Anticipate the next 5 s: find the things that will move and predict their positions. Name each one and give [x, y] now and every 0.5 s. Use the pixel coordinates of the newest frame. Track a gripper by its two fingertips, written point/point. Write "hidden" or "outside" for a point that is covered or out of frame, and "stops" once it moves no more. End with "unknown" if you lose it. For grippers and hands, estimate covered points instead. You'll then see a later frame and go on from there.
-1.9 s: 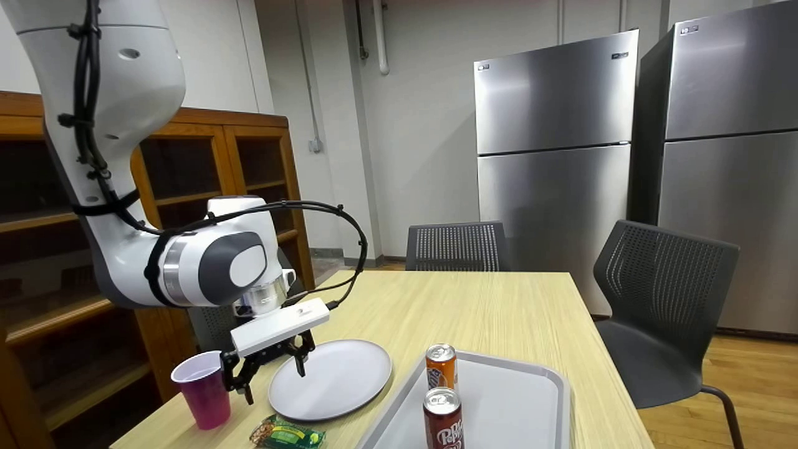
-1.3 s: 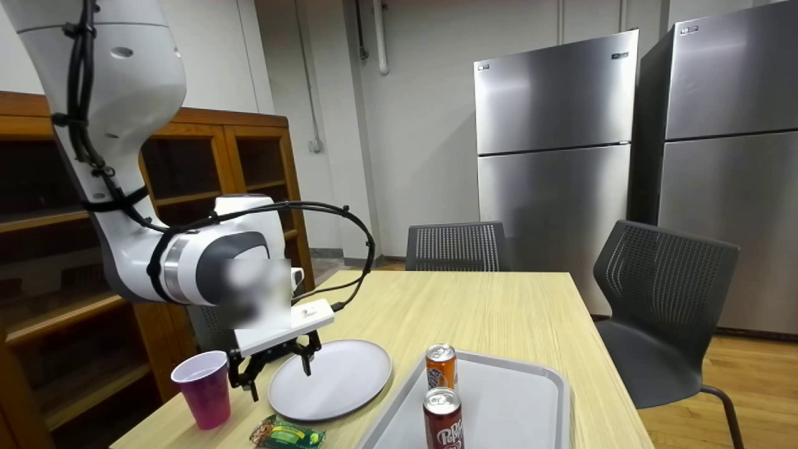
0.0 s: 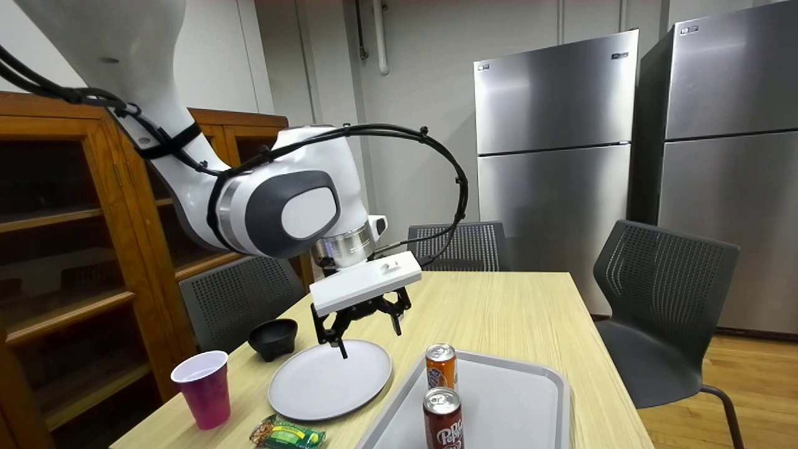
gripper: [395, 332]/[347, 355] [405, 344]/[353, 361] [403, 343]/[351, 359] [415, 356]/[361, 367] [453, 369]/[397, 373] [471, 382]/[414, 380] [474, 400]/[417, 394] [470, 410]/[414, 404] [468, 417]/[412, 411] [468, 419]/[413, 412] [461, 422]/[424, 419]

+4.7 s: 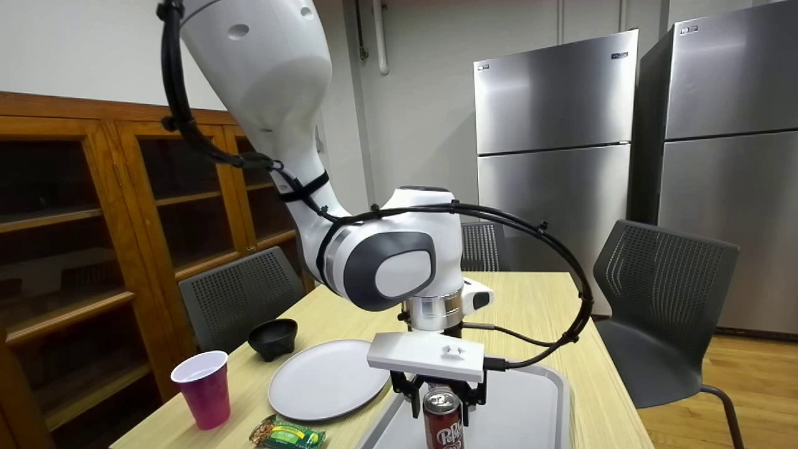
dark red Dr Pepper can: [444, 427] [442, 424] [426, 409] [414, 398] [381, 386] [360, 378] [348, 372] [332, 367] [311, 367] [298, 366] [292, 368]
gripper: [465, 421]/[418, 416] [461, 422]/[424, 419] [446, 401]/[409, 403] [431, 388]/[395, 392] [407, 378]/[372, 385] [371, 368]/[339, 376] [364, 360]/[334, 369] [348, 355]/[318, 364] [325, 354]/[296, 364] [311, 353]/[283, 364] [306, 356]/[278, 367]

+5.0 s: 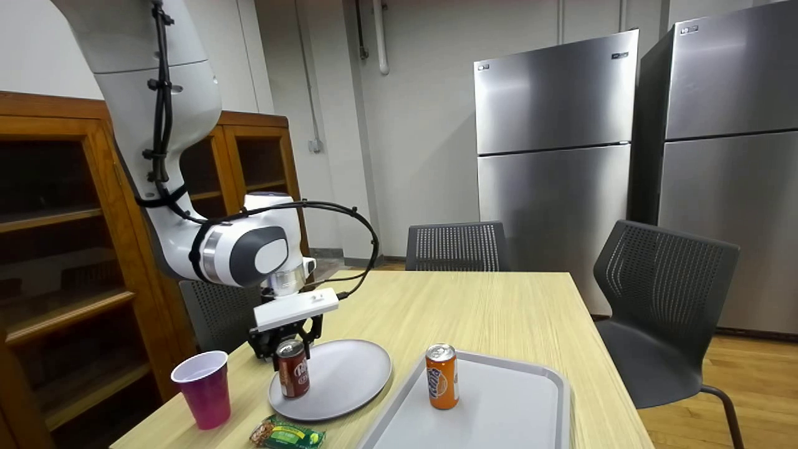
gripper: [306, 356]/[278, 367] [310, 350]/[273, 366] [315, 339]/[274, 355] [317, 312]/[278, 327] [315, 298]/[274, 312] [334, 295]/[292, 309] [341, 294]/[298, 307] [341, 294]/[298, 308] [341, 294]/[298, 308] [343, 295]/[300, 309] [365, 295]/[320, 306]

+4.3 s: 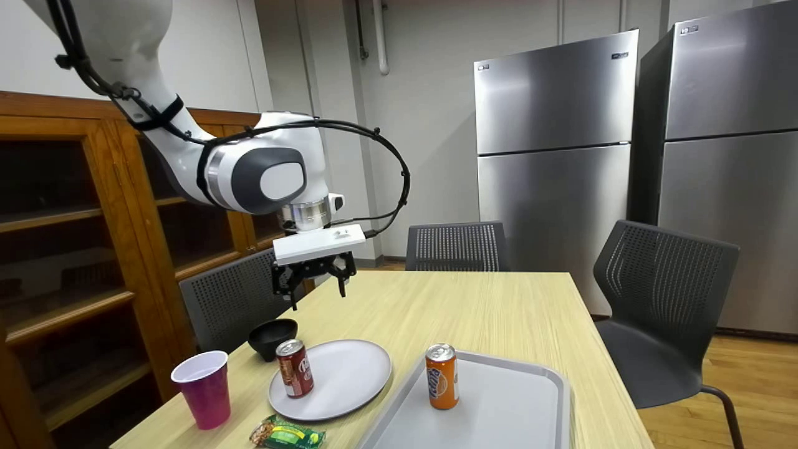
gripper: [341, 294]/[298, 308] [352, 295]/[308, 308] [384, 298]/[338, 306] [418, 306]/[371, 311] [442, 318]/[396, 318] [453, 332]/[407, 329] [454, 333]/[410, 329] [455, 334]/[410, 330] [467, 350]/[423, 345] [469, 363]/[425, 358] [469, 371]/[425, 365]

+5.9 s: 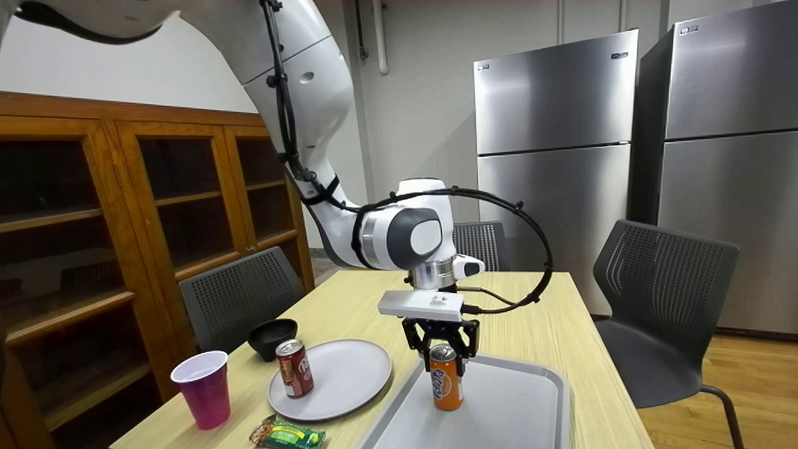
orange Fanta can: [446, 377] [447, 368] [438, 353] [413, 345] [388, 337] [371, 339] [359, 349] stops
gripper: [461, 374]/[432, 371] [463, 365]/[433, 362] [454, 351]/[425, 347] [426, 339]/[399, 337] [401, 334]/[376, 332] [383, 334]/[359, 333] [371, 345]/[348, 343] [368, 349]/[345, 348] [374, 341]/[339, 339] [378, 319]/[343, 319] [378, 300]/[343, 300]

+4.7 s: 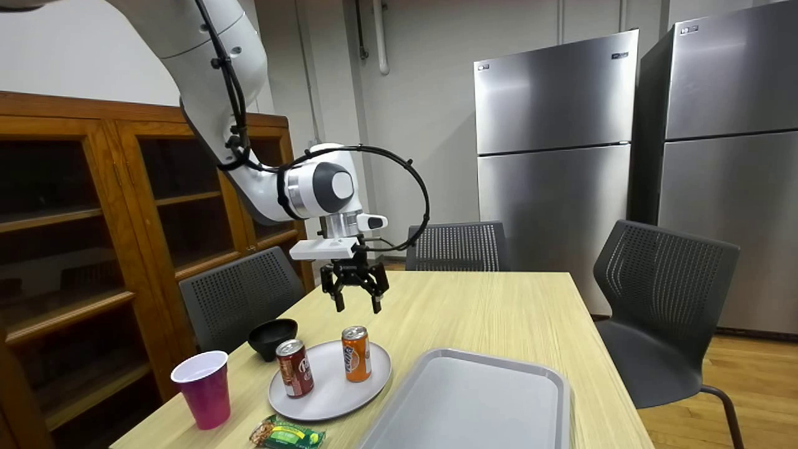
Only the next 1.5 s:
gripper: [378, 312]/[343, 311] [378, 296]/[344, 296] [377, 295]/[340, 295] [376, 296]/[336, 295]

